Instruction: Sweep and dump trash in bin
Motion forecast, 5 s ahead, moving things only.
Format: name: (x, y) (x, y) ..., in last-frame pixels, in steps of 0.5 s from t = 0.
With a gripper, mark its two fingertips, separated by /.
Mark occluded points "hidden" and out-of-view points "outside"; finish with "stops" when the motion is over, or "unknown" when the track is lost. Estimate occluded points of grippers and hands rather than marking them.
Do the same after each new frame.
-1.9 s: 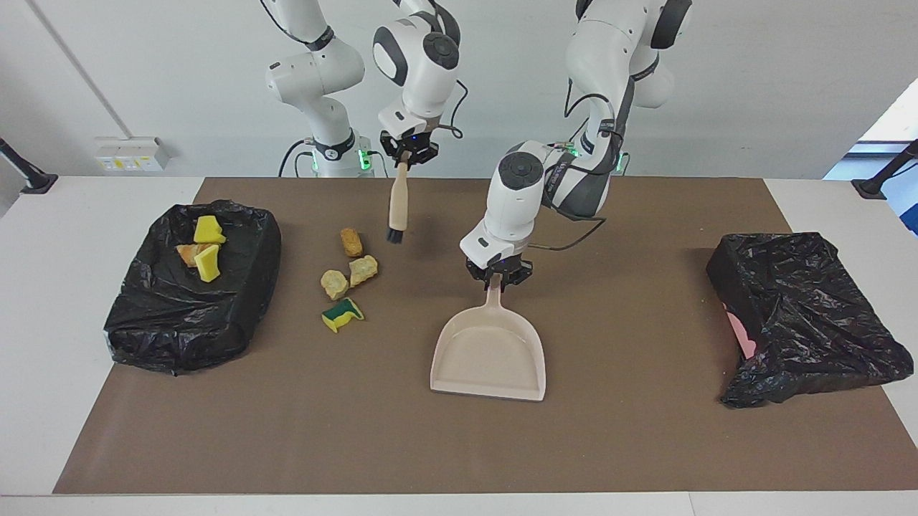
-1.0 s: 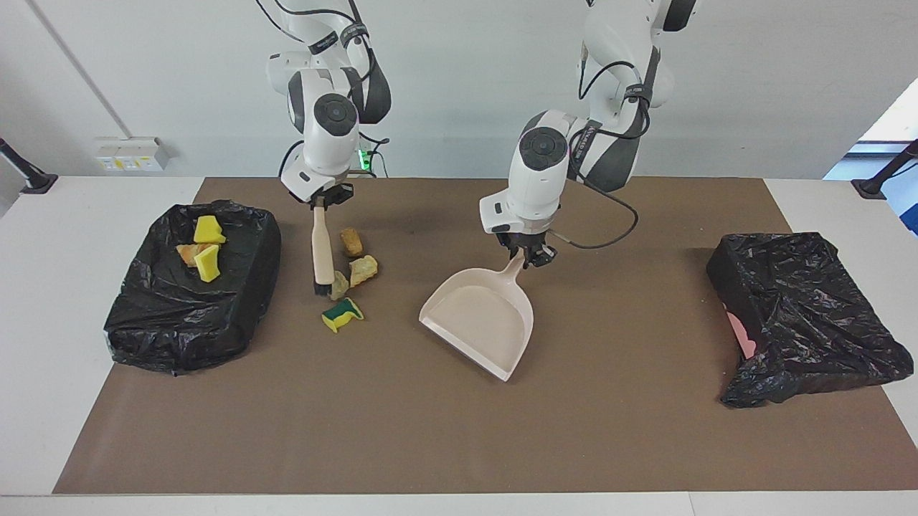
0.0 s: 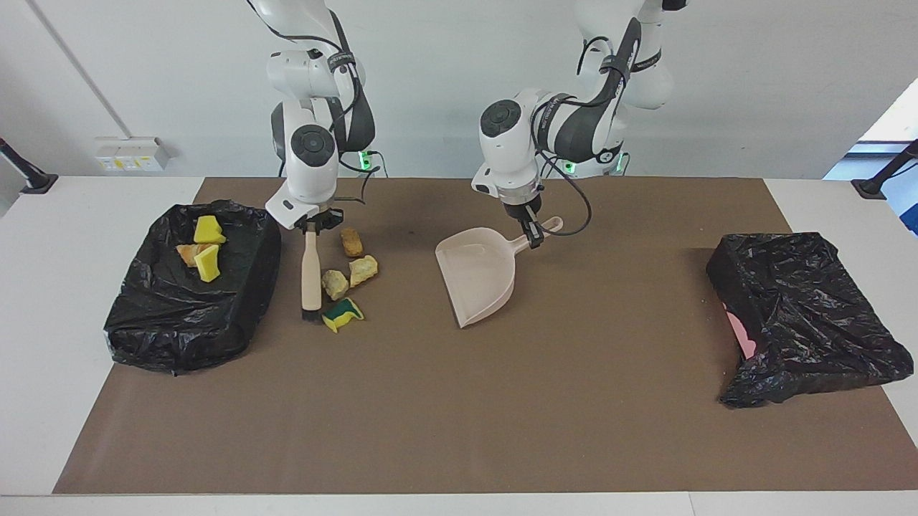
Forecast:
beige hand brush: (311, 271) (345, 272) (402, 263) (411, 247) (356, 223) (322, 209) (346, 215) (390, 229) (403, 231) (396, 249) (421, 257)
yellow and green sponge: (341, 314) (375, 309) (438, 299) (462, 296) (462, 294) (458, 287) (456, 283) (456, 282) (466, 280) stops
orange-brown nugget: (351, 242) (351, 242) (351, 242) (351, 242) (351, 242) (351, 242) (371, 250) (404, 262) (427, 267) (425, 268) (439, 264)
pale yellow food scrap: (363, 269) (379, 265) (407, 256) (412, 253) (412, 254) (412, 254) (417, 255) (425, 256) (452, 257) (458, 257) (460, 256)
rounded tan food scrap: (334, 284) (363, 282) (418, 275) (446, 269) (450, 265) (447, 259) (447, 256) (447, 255) (469, 248) (473, 247) (476, 246)
robot's right gripper: (305, 231)/(316, 232) (335, 238)/(345, 238) (396, 227)/(406, 226) (427, 212)/(436, 209) (342, 176)/(353, 176) (327, 164)/(337, 167) (349, 179)/(359, 180) (395, 194)/(404, 194) (406, 197)/(415, 196) (368, 213)/(378, 211) (413, 220)/(422, 217)

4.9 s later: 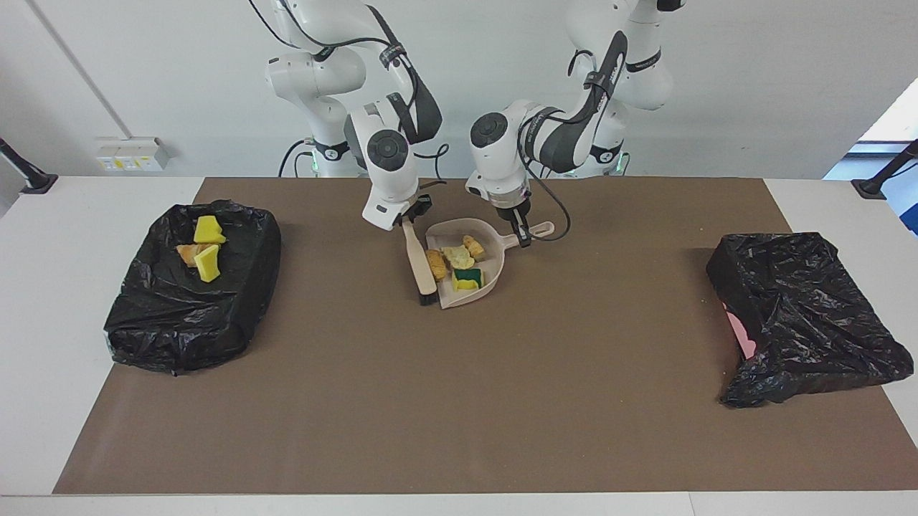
beige hand brush: (417, 258) (433, 252) (399, 228) (413, 211) (432, 208) (449, 205) stops
beige dustpan: (469, 258) (470, 258) (486, 269) (542, 275) (659, 276) (770, 275) (846, 266) (871, 267) (885, 256) (893, 244) (889, 233)
yellow and green sponge: (468, 280) (475, 277) (490, 289) (549, 296) (678, 295) (798, 292) (872, 284) (891, 288) (881, 282) (870, 274) (849, 270)
orange-brown nugget: (436, 265) (451, 261) (466, 272) (522, 277) (641, 277) (753, 276) (822, 265) (839, 273) (808, 286) stops
pale yellow food scrap: (458, 257) (469, 254) (484, 265) (542, 270) (659, 267) (769, 263) (844, 255) (866, 260) (843, 268) (822, 280) (823, 281)
rounded tan food scrap: (473, 247) (486, 244) (501, 255) (557, 259) (669, 254) (776, 249) (853, 240) (883, 246) (846, 247) (792, 250) (789, 251)
robot's left gripper: (521, 236)/(525, 245) (523, 237)/(526, 246) (539, 248)/(543, 258) (586, 255)/(591, 266) (704, 247)/(714, 257) (828, 229)/(843, 238) (915, 222)/outside outside outside outside outside
robot's right gripper: (401, 223)/(411, 220) (419, 217)/(429, 214) (395, 189)/(405, 189) (418, 172)/(428, 172) (441, 172)/(450, 172) (444, 177)/(453, 177) (449, 181)/(458, 181) (447, 183)/(464, 182) (429, 191)/(464, 191) (387, 199)/(426, 202) (348, 189)/(389, 192)

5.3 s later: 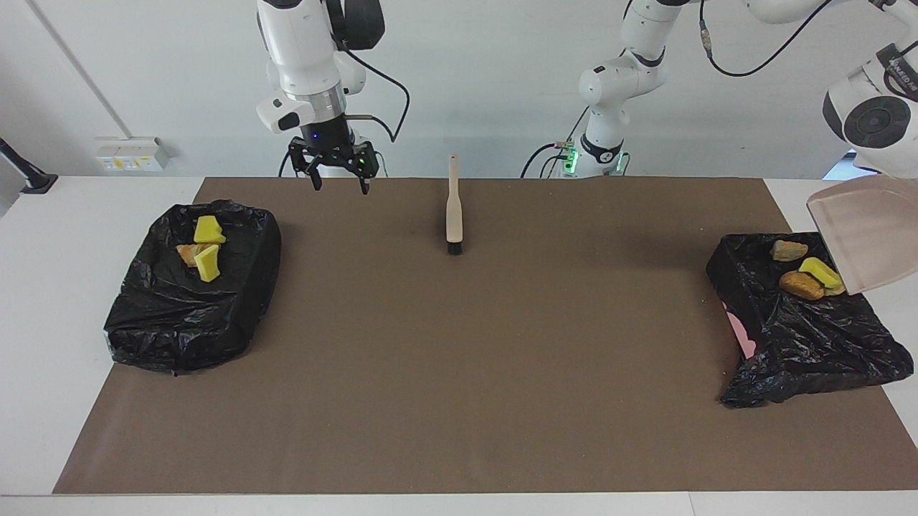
beige dustpan: (881, 228) (854, 234) (776, 255) (695, 274) (612, 286) (536, 298) (479, 316) (471, 334) (462, 344) (459, 341) (456, 338)
robot's left gripper: outside outside (831, 204)/(845, 214) (748, 215)/(764, 223) (636, 225)/(651, 229) (537, 237)/(552, 239) (479, 258)/(492, 259) (468, 282)/(481, 284) (458, 286)/(471, 287) (451, 282)/(464, 283) (448, 282)/(467, 282)
robot's right gripper: (321, 188)/(365, 192) (256, 188)/(304, 193) (210, 197)/(262, 202) (206, 194)/(256, 199) (211, 190)/(261, 195) (208, 184)/(259, 189) (194, 168)/(247, 171) stops

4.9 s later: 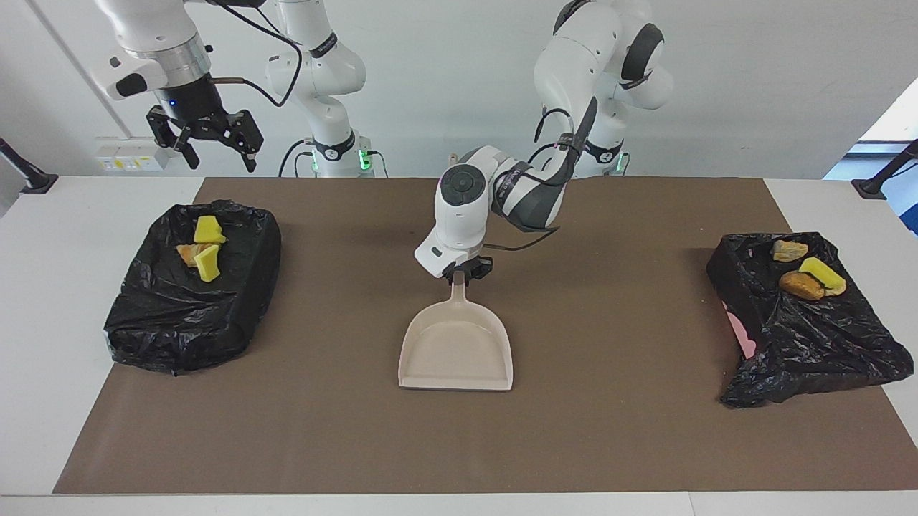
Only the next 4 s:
robot's left gripper: (451, 282)/(466, 283) (438, 278)/(477, 279) (476, 258)/(520, 258) (574, 209)/(623, 211) (674, 165)/(727, 170) (713, 141)/(766, 145) stops

